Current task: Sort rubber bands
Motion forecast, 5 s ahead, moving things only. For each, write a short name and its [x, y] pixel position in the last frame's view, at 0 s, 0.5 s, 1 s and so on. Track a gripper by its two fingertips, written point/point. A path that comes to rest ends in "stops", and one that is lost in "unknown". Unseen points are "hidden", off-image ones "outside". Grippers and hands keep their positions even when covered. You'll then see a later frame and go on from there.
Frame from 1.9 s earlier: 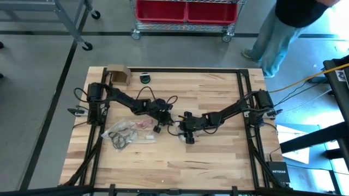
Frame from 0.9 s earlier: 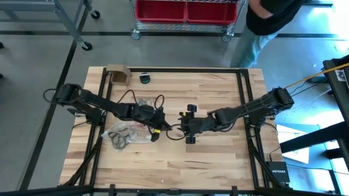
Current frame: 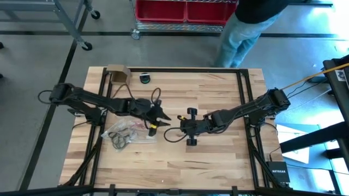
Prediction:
small clear plastic bag: [179, 128] [165, 127] [164, 127] [164, 127] [165, 126] [167, 124] [169, 121] stops
robot's left gripper: [171, 122]/[170, 126] [158, 118]/[158, 124] [152, 122]/[151, 127] [158, 120]/[157, 126] [161, 121]/[160, 122] [159, 120]/[159, 120] [163, 121]/[163, 121] stops
robot's right gripper: [181, 127]/[181, 127] [173, 126]/[173, 126] [172, 125]/[172, 125] [172, 125]/[172, 125] [172, 125]/[172, 125] [172, 123]/[172, 122] [165, 124]/[165, 117] stops

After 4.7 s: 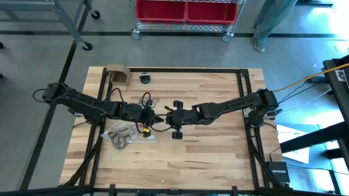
robot's right gripper: [166, 123]/[166, 120] [166, 122]/[166, 120] [168, 122]/[168, 121] [174, 122]/[174, 122] [183, 122]/[184, 122] [188, 121]/[188, 121] [182, 123]/[183, 118] [173, 124]/[174, 117] [173, 126]/[173, 119] stops

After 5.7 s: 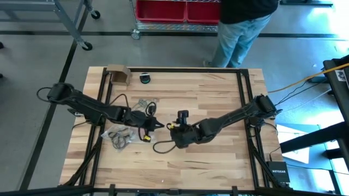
robot's left gripper: [164, 127]/[164, 127] [165, 125]/[165, 125] [165, 125]/[165, 125] [165, 126]/[165, 126] [165, 126]/[165, 126] [165, 126]/[165, 126] [165, 126]/[165, 126] [165, 126]/[165, 126] [162, 123]/[162, 126] [166, 124]/[165, 129] [170, 118]/[169, 122]
robot's right gripper: [173, 128]/[174, 121] [175, 129]/[175, 122] [175, 127]/[176, 120] [175, 127]/[176, 121] [175, 127]/[176, 121] [176, 124]/[177, 118] [174, 122]/[174, 116] [172, 121]/[172, 117] [174, 115]/[174, 115] stops

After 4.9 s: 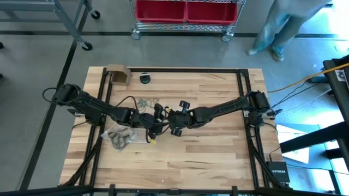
robot's left gripper: [170, 120]/[168, 124] [170, 119]/[169, 123] [170, 119]/[169, 120] [169, 123]/[169, 123] [168, 133]/[168, 133] [168, 131]/[168, 131] [169, 129]/[169, 129] [169, 131]/[169, 131] [171, 130]/[171, 130] [167, 129]/[167, 134] [167, 117]/[168, 121]

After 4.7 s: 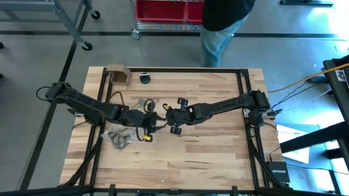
robot's left gripper: [166, 123]/[166, 128] [168, 117]/[168, 122] [169, 119]/[169, 120] [169, 121]/[169, 121] [169, 117]/[169, 117] [168, 118]/[168, 118] [169, 115]/[169, 115] [169, 121]/[169, 121] [168, 122]/[168, 122] [164, 115]/[164, 116] [163, 110]/[164, 116]

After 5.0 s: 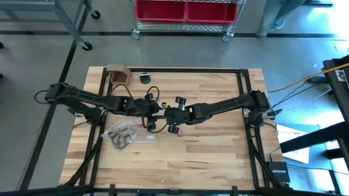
small clear plastic bag: [167, 114] [167, 113] [166, 112] [166, 112] [165, 112] [165, 112] [165, 112] [165, 112] [165, 111] [162, 105] [156, 89]
robot's left gripper: [163, 110]/[164, 116] [164, 111]/[164, 115] [164, 111]/[164, 111] [164, 111]/[164, 111] [163, 110]/[163, 110] [163, 104]/[163, 104] [165, 112]/[165, 112] [165, 103]/[165, 103] [162, 107]/[162, 107] [160, 109]/[160, 109] [148, 93]/[148, 93]
robot's right gripper: [169, 113]/[169, 113] [167, 114]/[167, 114] [168, 113]/[168, 109] [166, 118]/[166, 114] [169, 121]/[168, 117] [168, 126]/[167, 121] [169, 129]/[167, 125] [167, 129]/[167, 124] [170, 123]/[170, 118] [183, 116]/[183, 111] [176, 113]/[176, 109]

